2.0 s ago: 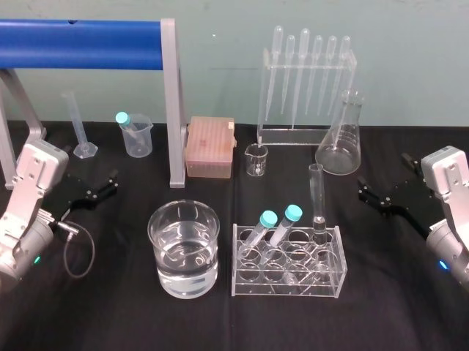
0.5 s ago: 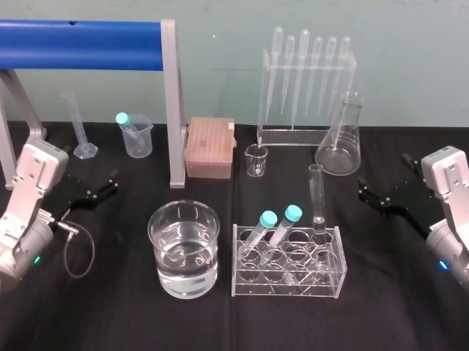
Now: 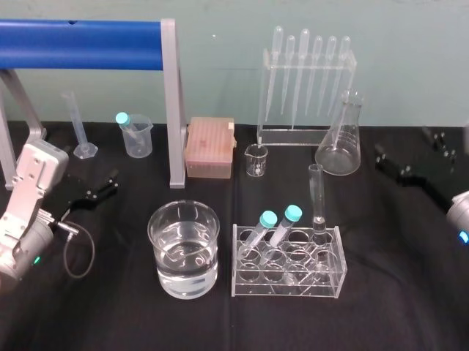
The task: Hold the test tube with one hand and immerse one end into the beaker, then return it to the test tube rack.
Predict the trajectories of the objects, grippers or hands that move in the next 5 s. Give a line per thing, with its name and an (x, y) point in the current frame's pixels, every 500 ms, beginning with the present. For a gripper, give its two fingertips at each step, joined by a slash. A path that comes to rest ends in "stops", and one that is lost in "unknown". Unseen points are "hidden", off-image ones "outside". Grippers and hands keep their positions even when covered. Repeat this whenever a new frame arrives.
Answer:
glass test tube: (319, 214) (319, 214) (319, 214) (319, 214) (319, 214) (319, 214) (319, 214) (320, 214) (321, 213) (323, 203) (323, 173)
robot's right gripper: (379, 137)/(422, 123) (359, 94)/(393, 77) (315, 155)/(343, 131) (299, 180)/(327, 156) (292, 185)/(320, 162) (290, 187)/(318, 164) (291, 186)/(317, 164) (298, 180)/(310, 169) (302, 178)/(309, 172) (304, 171)/(311, 165) (317, 126)/(323, 120)

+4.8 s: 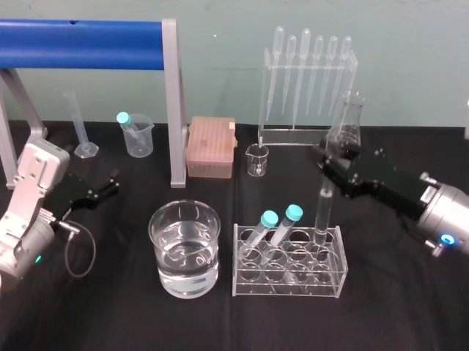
glass test tube: (327, 189) (316, 150) (307, 129) (302, 135) (302, 135) (303, 135) (303, 135) (294, 135) (252, 136) (210, 136) (187, 156)
robot's right gripper: (311, 150)/(318, 144) (314, 93)/(320, 87) (287, 98)/(294, 91) (287, 100)/(294, 93) (288, 99)/(294, 92) (288, 99)/(295, 92) (288, 99)/(295, 92) (286, 97)/(293, 90) (236, 55)/(242, 45) (178, 79)/(182, 68) (163, 122)/(165, 112)

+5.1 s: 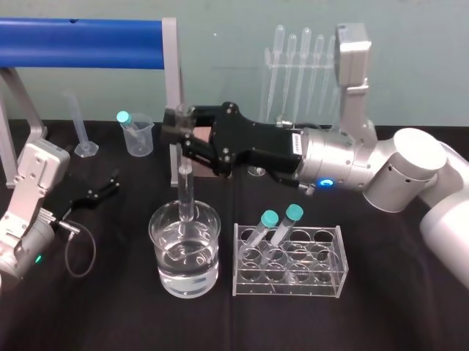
glass test tube: (185, 162) (185, 186) (186, 203) (186, 205) stops
robot's right gripper: (160, 130)/(162, 119) (156, 156)/(158, 146) (159, 175)/(161, 166) (158, 183)/(160, 173) stops

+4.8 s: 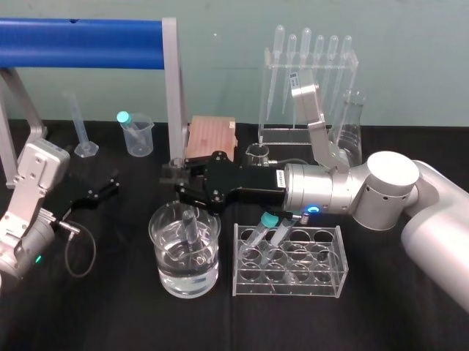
glass test tube: (186, 208) (186, 208) (186, 208) (186, 208) (186, 208) (186, 208) (186, 208) (185, 207) (184, 204) (182, 201) (228, 135)
robot's right gripper: (158, 182)/(160, 173) (158, 182)/(160, 173) (158, 182)/(160, 173) (158, 182)/(160, 173) (158, 182)/(160, 173) (158, 182)/(160, 173) (158, 182)/(160, 173) (158, 182)/(160, 173) (158, 182)/(160, 173) (155, 174)/(157, 164) (176, 96)/(179, 84)

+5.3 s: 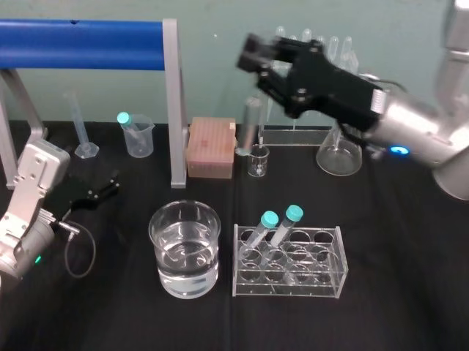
glass test tube: (255, 96) (337, 128) (355, 158) (339, 186) (334, 190) (323, 208) (320, 216) stops
robot's right gripper: (240, 52)/(245, 42) (330, 81)/(336, 72) (342, 118)/(348, 111) (322, 147)/(328, 140) (317, 152)/(323, 145) (303, 172)/(308, 165) (298, 185)/(303, 178) (298, 186)/(302, 179) (294, 190)/(303, 174) (289, 196)/(308, 168) (292, 181)/(314, 148)

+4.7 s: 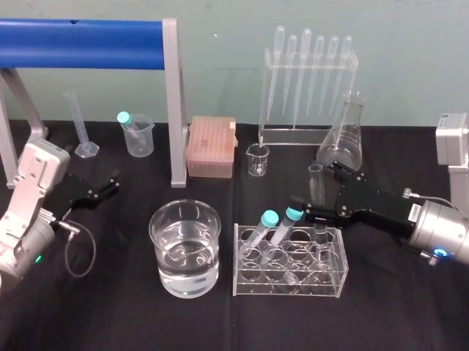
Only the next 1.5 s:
robot's right gripper: (289, 198)/(309, 167) (304, 144)/(329, 109) (361, 101)/(399, 77) (334, 155)/(365, 137)

